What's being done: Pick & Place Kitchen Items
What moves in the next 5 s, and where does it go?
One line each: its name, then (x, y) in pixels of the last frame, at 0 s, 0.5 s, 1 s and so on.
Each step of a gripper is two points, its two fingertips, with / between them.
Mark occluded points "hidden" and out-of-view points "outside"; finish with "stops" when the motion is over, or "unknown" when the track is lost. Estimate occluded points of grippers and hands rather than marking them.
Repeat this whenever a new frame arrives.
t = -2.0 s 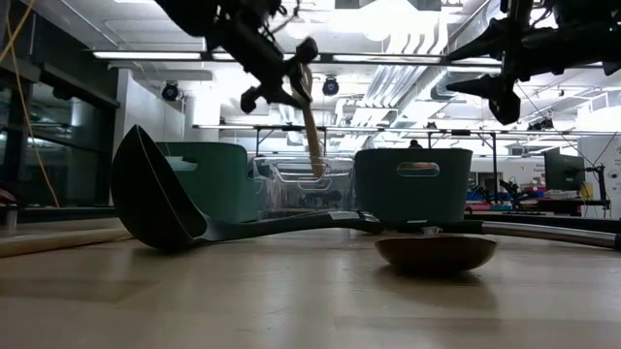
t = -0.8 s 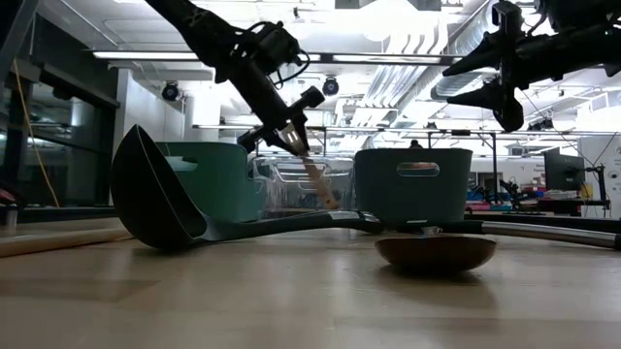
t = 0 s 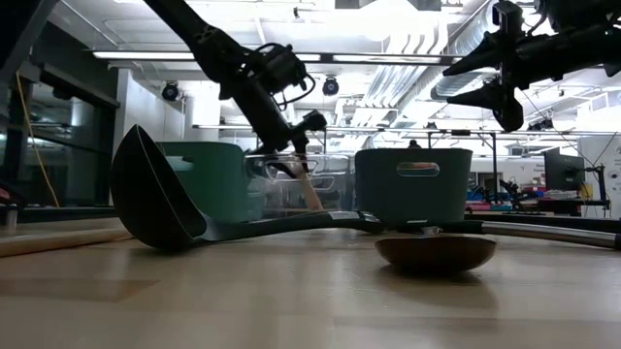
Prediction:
robot's left gripper: (297, 176)/(304, 171) (296, 176)/(310, 168) (290, 142)/(303, 134) (271, 125)/(286, 117) (246, 122)/(265, 114) (211, 121)/(233, 113) (177, 118)/(202, 112) (150, 115)/(178, 109) (140, 131)/(176, 125) (94, 183)/(139, 191) (101, 225)/(143, 232)

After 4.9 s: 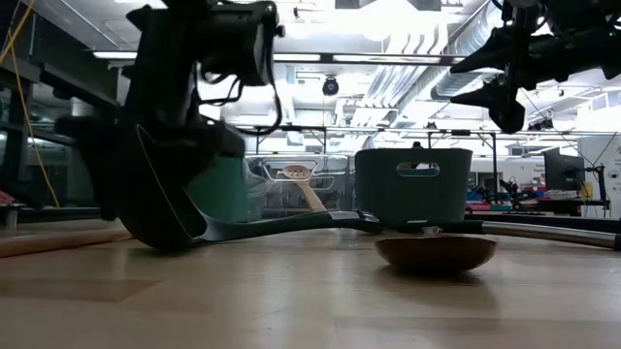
wooden spatula: (92, 237) (92, 237) (93, 237) (94, 237) (98, 230) (107, 211) (114, 165) (180, 99) (293, 77) (310, 90) (306, 128)
robot's left gripper: (110, 218)/(153, 225) (94, 247)/(129, 252) (87, 253)/(109, 257) (92, 254)/(103, 256) (107, 233)/(118, 235) (126, 215)/(137, 215) (136, 180)/(146, 180) (218, 114)/(228, 112) (305, 74)/(312, 70) (312, 83)/(317, 80) (303, 120)/(309, 119)

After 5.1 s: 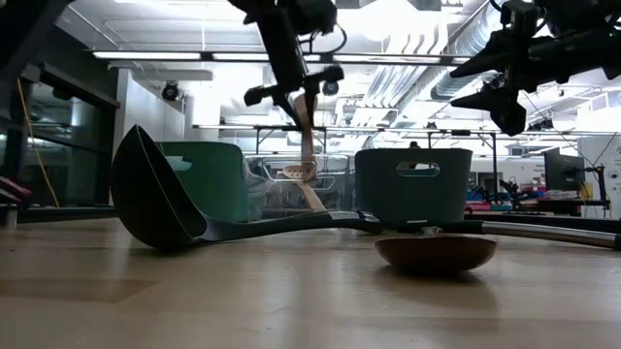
wooden spatula: (306, 137) (304, 158) (304, 166) (298, 170) (297, 171) (296, 175) (298, 185) stops
robot's left gripper: (303, 127)/(309, 125) (298, 148)/(304, 147) (297, 159)/(303, 158) (292, 159)/(299, 159) (291, 160)/(298, 159) (293, 167)/(299, 166) (287, 168)/(306, 167) (308, 146)/(327, 143) (326, 94)/(343, 89) (301, 77)/(319, 74) (320, 62)/(339, 56)

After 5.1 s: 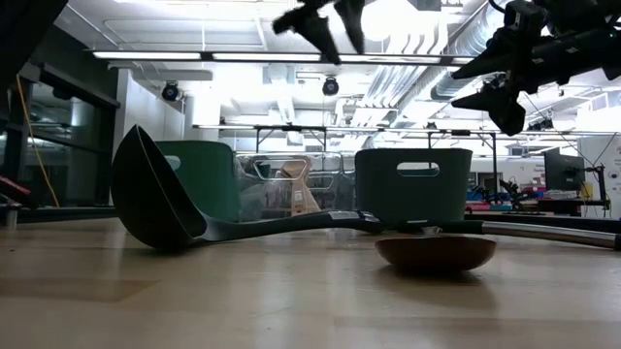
black ladle: (209, 207) (209, 207) (209, 207) (209, 207) (209, 207) (209, 207) (209, 207) (209, 207) (208, 207) (204, 205) (201, 193)
robot's left gripper: (337, 64)/(356, 56) (398, 85)/(419, 70) (378, 75)/(396, 56) (321, 100)/(342, 85) (285, 127)/(301, 121) (273, 188)/(298, 185) (241, 232)/(264, 240) (219, 250)/(232, 258) (220, 254)/(222, 256) (224, 243)/(225, 243) (224, 223)/(224, 223)
robot's right gripper: (452, 78)/(452, 104) (453, 77)/(452, 102) (455, 78)/(454, 104) (457, 83)/(456, 109) (457, 84)/(457, 109) (460, 90)/(460, 115) (460, 90)/(460, 116) (460, 90)/(460, 116) (460, 90)/(461, 116) (462, 87)/(461, 114) (465, 60)/(459, 91)

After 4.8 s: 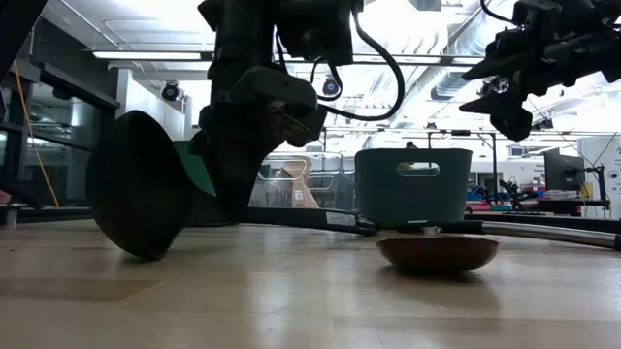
black ladle: (194, 200) (212, 184) (235, 131) (247, 100) (251, 97) (246, 94) (246, 91) (261, 91) (279, 89) (286, 88) (298, 105)
robot's left gripper: (226, 224)/(226, 224) (243, 209)/(243, 209) (269, 165)/(269, 165) (279, 134)/(279, 134) (283, 132)/(283, 132) (282, 130)/(282, 130) (285, 130)/(285, 130) (291, 129)/(291, 129) (321, 122)/(321, 122) (321, 121)/(321, 121) (315, 128)/(324, 118)
robot's right gripper: (462, 80)/(460, 107) (476, 40)/(463, 73) (491, 2)/(463, 35) (475, 64)/(440, 78) (429, 141)/(397, 131) (426, 156)/(399, 143) (418, 152)/(407, 147) (423, 155)/(411, 149) (426, 156)/(405, 146) (431, 161)/(420, 156) (442, 168)/(431, 164)

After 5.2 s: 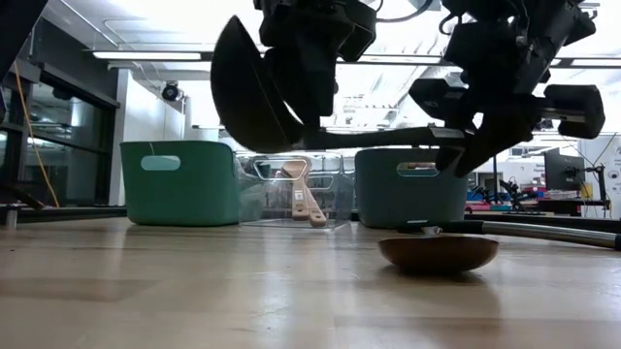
black ladle: (305, 115) (320, 159) (341, 122) (356, 87) (352, 61) (347, 35) (339, 21) (332, 24) stops
robot's left gripper: (310, 128)/(319, 118) (306, 70)/(314, 62) (288, 31)/(297, 26) (271, 37)/(291, 33) (329, 95)/(351, 82) (334, 67)/(348, 47) (340, 39)/(349, 17) (340, 36)/(349, 13) (341, 33)/(345, 21) (342, 27)/(343, 24) (343, 28)/(344, 26)
robot's right gripper: (450, 174)/(438, 170) (459, 184)/(448, 181) (459, 147)/(452, 145) (451, 125)/(448, 124) (448, 114)/(448, 114) (405, 55)/(406, 60) (368, 50)/(370, 56) (349, 56)/(351, 62) (349, 59)/(351, 65) (349, 59)/(350, 65) (349, 58)/(352, 74)

